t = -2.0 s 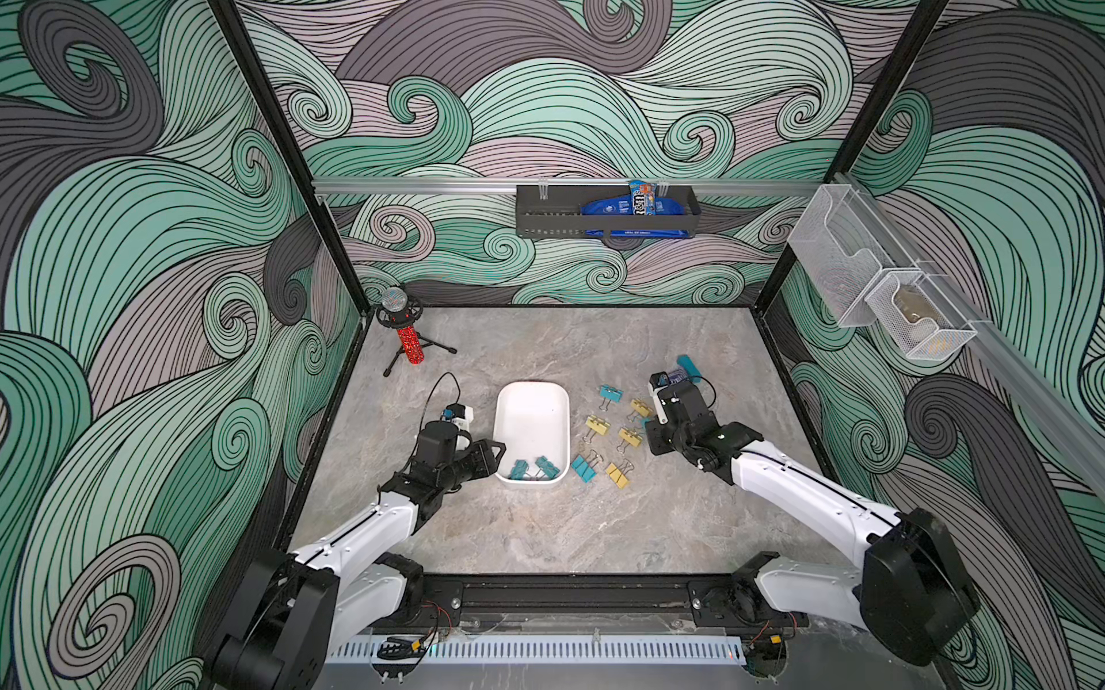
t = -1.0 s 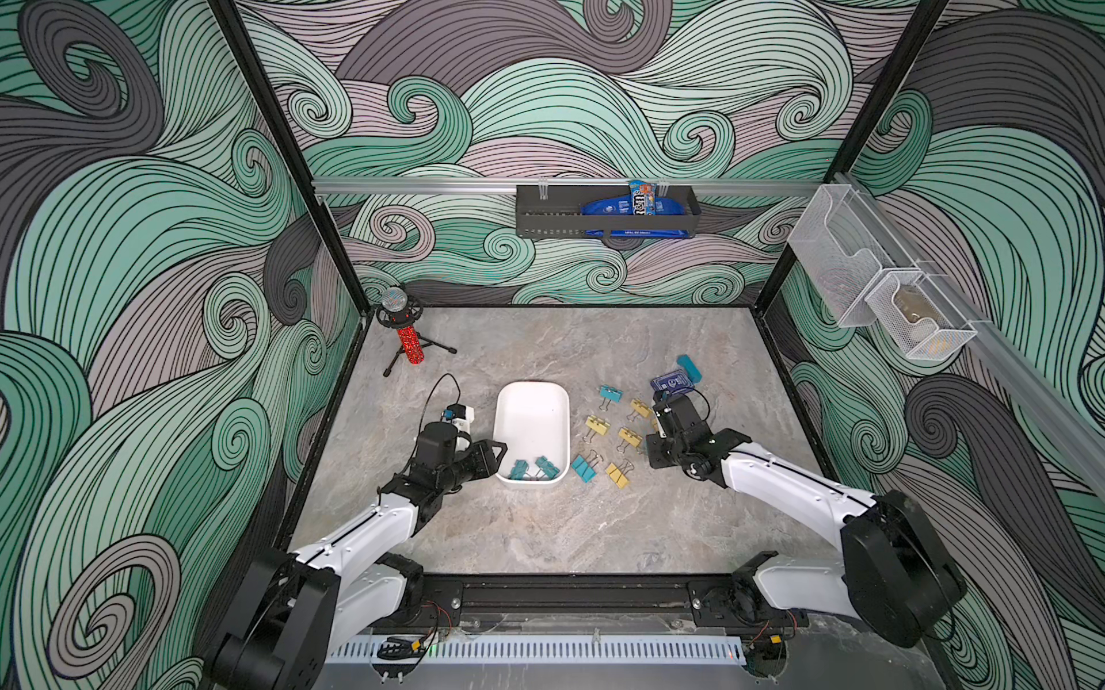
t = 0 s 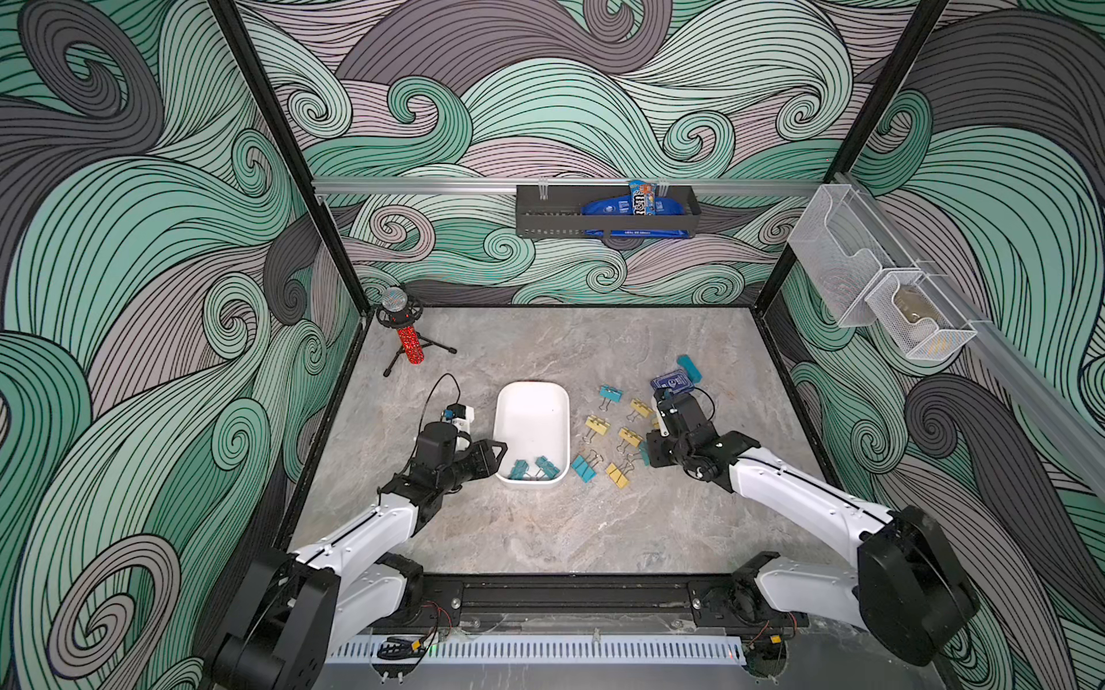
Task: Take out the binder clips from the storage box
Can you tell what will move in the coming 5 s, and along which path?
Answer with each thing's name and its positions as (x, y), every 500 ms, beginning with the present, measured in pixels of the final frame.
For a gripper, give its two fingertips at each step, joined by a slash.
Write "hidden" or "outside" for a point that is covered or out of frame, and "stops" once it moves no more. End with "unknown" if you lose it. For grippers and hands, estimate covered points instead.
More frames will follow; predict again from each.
teal binder clip: (546, 467) (546, 467) (546, 467) hidden hidden hidden hidden (555, 431) (627, 404) hidden hidden
robot's right gripper: (651, 442)/(659, 441) (615, 417)/(625, 413) (563, 441)/(570, 433) (538, 462)/(545, 452) (536, 470)/(543, 461) (538, 462)/(540, 460) (541, 456)/(541, 455) (559, 419)/(560, 418) (635, 393)/(636, 393) (674, 407)/(675, 407) (703, 402)/(704, 402)

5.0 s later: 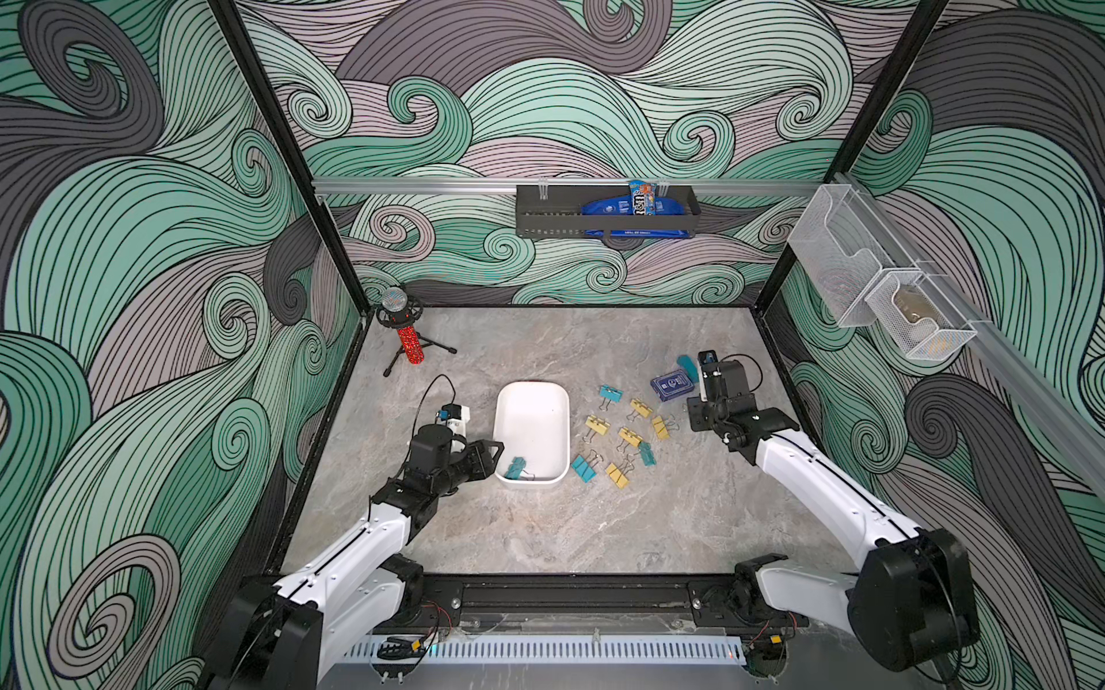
robot's right gripper: (706, 402)/(707, 402) (696, 414)/(697, 413) (694, 411)/(694, 411) (692, 428)/(693, 427) (684, 440)/(685, 440) (676, 445)/(682, 439) (649, 417)/(661, 405) (562, 425)/(569, 414) (528, 448)/(534, 440) (525, 467)/(531, 460) (520, 466)/(527, 460)

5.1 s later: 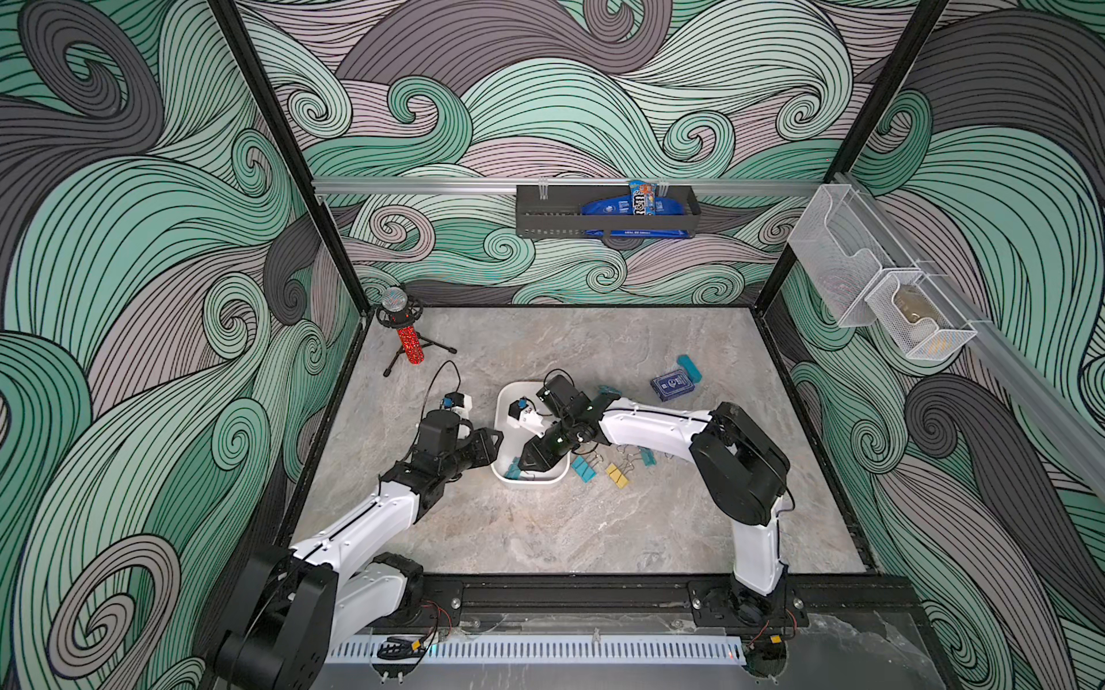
teal binder clip: (514, 469) (514, 462) (523, 439) (569, 402) (599, 400) (592, 385) (580, 387) (578, 395) stops
robot's right gripper: (520, 467)/(527, 461) (523, 466)/(523, 466) (531, 438)/(531, 438) (593, 403)/(594, 402) (615, 393)/(615, 393) (605, 390)/(605, 390) (591, 391)/(591, 391) stops

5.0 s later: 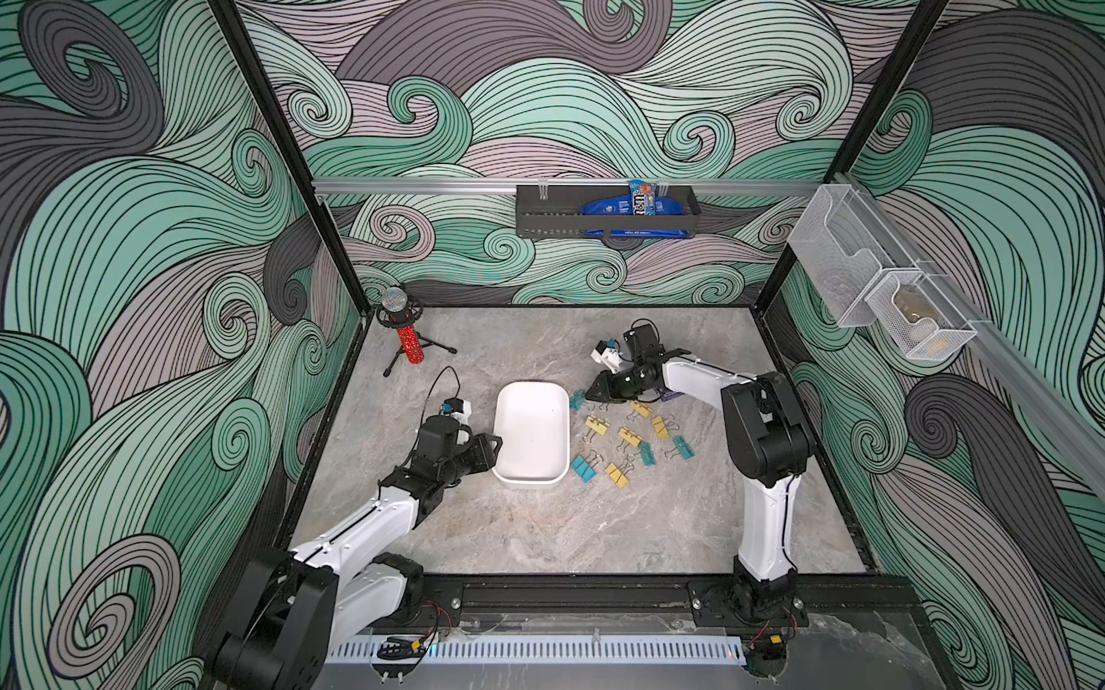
robot's left gripper: (486, 445)/(501, 441) (483, 443)/(501, 439) (471, 423)/(498, 417) (427, 409)/(469, 400) (407, 410)/(451, 402) (405, 392)/(448, 387) stops
robot's right gripper: (586, 397)/(591, 397) (590, 383)/(597, 382) (627, 355)/(649, 353) (684, 391)/(723, 394) (709, 396)/(752, 404) (707, 388)/(751, 394) stops

